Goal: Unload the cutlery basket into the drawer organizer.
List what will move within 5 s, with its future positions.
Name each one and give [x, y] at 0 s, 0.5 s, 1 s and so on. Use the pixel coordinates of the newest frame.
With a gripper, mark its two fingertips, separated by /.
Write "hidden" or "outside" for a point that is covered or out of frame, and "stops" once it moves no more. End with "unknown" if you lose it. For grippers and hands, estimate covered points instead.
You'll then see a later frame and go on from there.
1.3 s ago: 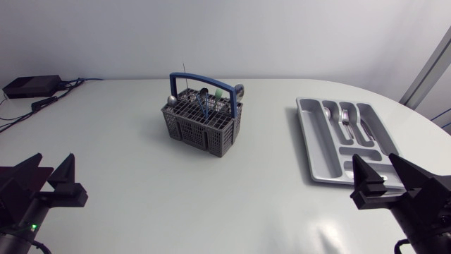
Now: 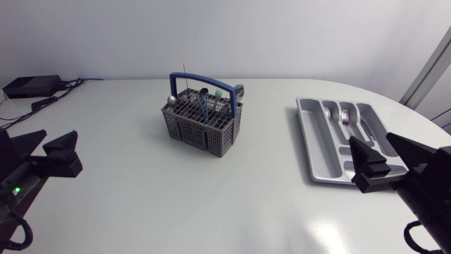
gray cutlery basket with blue handle: [203, 120] [203, 120] [203, 120] [203, 120] [202, 120] [204, 125] [215, 134] [221, 137] [221, 137] [218, 138] [216, 140]
small metal spoon: [176, 109] [176, 109] [176, 109] [176, 109] [176, 109] [178, 112] [186, 119] [191, 122] [191, 122] [187, 129] [184, 135]
blue chopstick: [204, 112] [204, 112] [204, 112] [204, 112] [203, 112] [205, 118] [215, 126] [221, 130] stops
blue chopstick: [207, 114] [207, 114] [207, 114] [207, 114] [207, 114] [207, 119] [218, 128] [225, 131] [225, 131] [225, 133] [226, 135]
robot's left gripper: [50, 136]/[91, 138] [87, 130]/[119, 136] [116, 128]/[138, 140] [125, 119]/[142, 131] [130, 115]/[146, 127] [131, 116]/[147, 127] [133, 117]/[149, 128] [159, 110]/[172, 118] [176, 113]/[183, 118] [181, 125]/[187, 130] [171, 138]/[177, 145]
robot's right gripper: [347, 138]/[387, 136] [309, 136]/[343, 130] [266, 142]/[292, 128] [236, 122]/[256, 110] [227, 110]/[237, 104] [227, 114]/[231, 112] [248, 136]/[253, 130] [266, 141]/[281, 125] [262, 157]/[263, 156] [248, 147]/[249, 147] [251, 145]/[251, 144]

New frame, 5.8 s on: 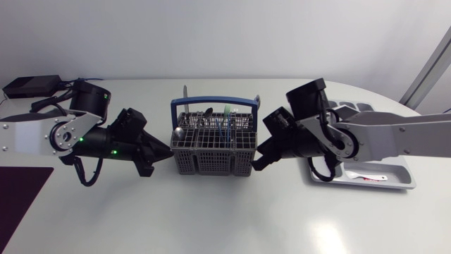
small metal spoon: [182, 140] [182, 140] [182, 140] [182, 140] [182, 140] [181, 137] [176, 124] [170, 107] [204, 118] [252, 146] [264, 153]
robot's left gripper: [171, 154]/[177, 163] [161, 140]/[170, 151] [164, 133]/[174, 138] [175, 136]/[184, 140] [180, 139]/[184, 141] [180, 133]/[183, 134] [174, 120]/[177, 120] [160, 97]/[162, 98] [206, 124]/[207, 130] [256, 150]/[258, 157] [264, 153]/[266, 160]
robot's right gripper: [257, 150]/[257, 150] [256, 147]/[271, 136] [258, 152]/[279, 136] [257, 151]/[279, 135] [258, 149]/[280, 133] [258, 149]/[280, 133] [258, 148]/[281, 132] [261, 145]/[284, 128] [269, 159]/[288, 127] [263, 190]/[272, 158] [258, 176]/[261, 164]

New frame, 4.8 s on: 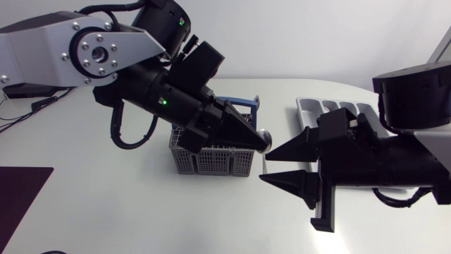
small metal spoon: [264, 152] [263, 153] [278, 143] [310, 143] [346, 152] [376, 159] [371, 166] [365, 175] stops
robot's left gripper: [264, 153]/[266, 159] [263, 154]/[265, 160] [252, 130]/[256, 141] [216, 97]/[230, 109] [206, 113]/[222, 127] [205, 120]/[220, 135] [204, 122]/[219, 137] [205, 124]/[221, 139] [199, 116]/[218, 128] [203, 116]/[224, 130] [207, 119]/[224, 130]
robot's right gripper: [258, 180]/[264, 159] [258, 173]/[259, 169] [269, 161]/[269, 161] [323, 154]/[323, 154] [367, 171]/[367, 171] [376, 164]/[376, 164] [372, 176]/[377, 165] [358, 166]/[374, 145] [321, 161]/[338, 138] [304, 157]/[321, 133] [303, 158]/[320, 134]

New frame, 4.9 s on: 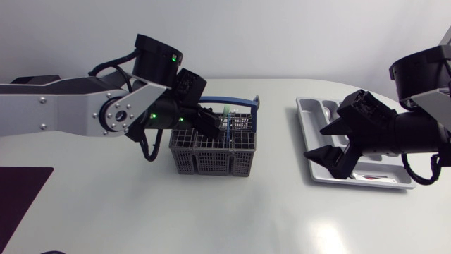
robot's left gripper: [206, 117]/[224, 128] [212, 122]/[225, 131] [215, 130]/[221, 135] [215, 125]/[220, 129] [211, 125]/[218, 131] [204, 122]/[216, 132] [208, 130]/[220, 140] [210, 128]/[222, 139] [214, 126]/[227, 138] [222, 127]/[226, 131] [224, 128]/[226, 130]
robot's right gripper: [303, 158]/[320, 134] [303, 157]/[321, 133] [304, 156]/[321, 132] [304, 156]/[322, 132] [303, 156]/[321, 131] [303, 158]/[320, 133] [304, 157]/[322, 133] [304, 163]/[321, 139] [310, 171]/[327, 148] [313, 174]/[329, 151] [312, 174]/[329, 151]

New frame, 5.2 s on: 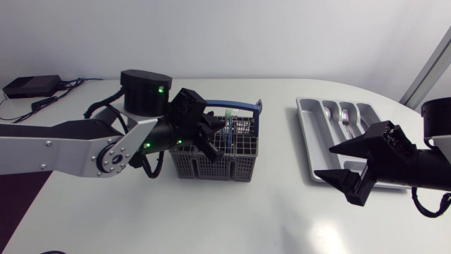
blue chopstick: [224, 137] [216, 126] [224, 111] [246, 128] [261, 138] [266, 143] [269, 142] [286, 142] [305, 140] [326, 137] [321, 143]
robot's left gripper: [223, 129]/[226, 131] [213, 114]/[216, 116] [201, 75]/[205, 79] [246, 104]/[249, 106] [259, 112]/[261, 114] [257, 108]/[260, 109] [256, 107]/[259, 108] [247, 90]/[259, 92] [199, 44]/[217, 46] [226, 117]/[246, 140] [220, 123]/[242, 144]
robot's right gripper: [312, 174]/[329, 151] [310, 177]/[326, 152] [304, 177]/[320, 148] [283, 162]/[298, 132] [263, 160]/[274, 140] [262, 155]/[267, 147] [262, 154]/[262, 153] [264, 158]/[264, 157] [305, 149]/[305, 149] [323, 142]/[323, 142] [324, 147]/[325, 147]

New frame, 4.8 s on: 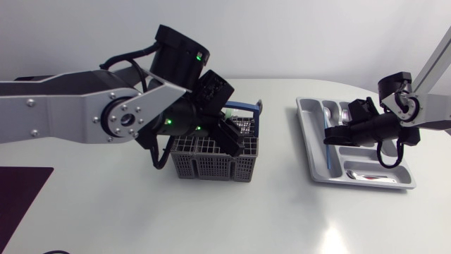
blue chopstick: [327, 138] [313, 149] hidden hidden hidden hidden hidden hidden hidden hidden hidden
blue chopstick: hidden [230, 140] [230, 140] [230, 140] [230, 140] [230, 140] [228, 136] [226, 117] [230, 107] [239, 114] [250, 125]
robot's left gripper: [223, 121]/[245, 141] [213, 134]/[235, 154] [216, 127]/[239, 146] [221, 130]/[242, 145] [225, 128]/[240, 137] [233, 130]/[237, 133] [232, 127]/[235, 129] [228, 97]/[232, 99] [227, 65]/[231, 66] [244, 102]/[246, 102] [250, 100]/[253, 99]
robot's right gripper: [324, 144]/[325, 144] [315, 146]/[329, 147] [311, 140]/[333, 141] [310, 141]/[333, 142] [312, 143]/[335, 144] [312, 142]/[335, 144] [312, 143]/[335, 144] [311, 143]/[334, 143] [301, 130]/[322, 122] [274, 139]/[293, 126] [258, 139]/[273, 129]

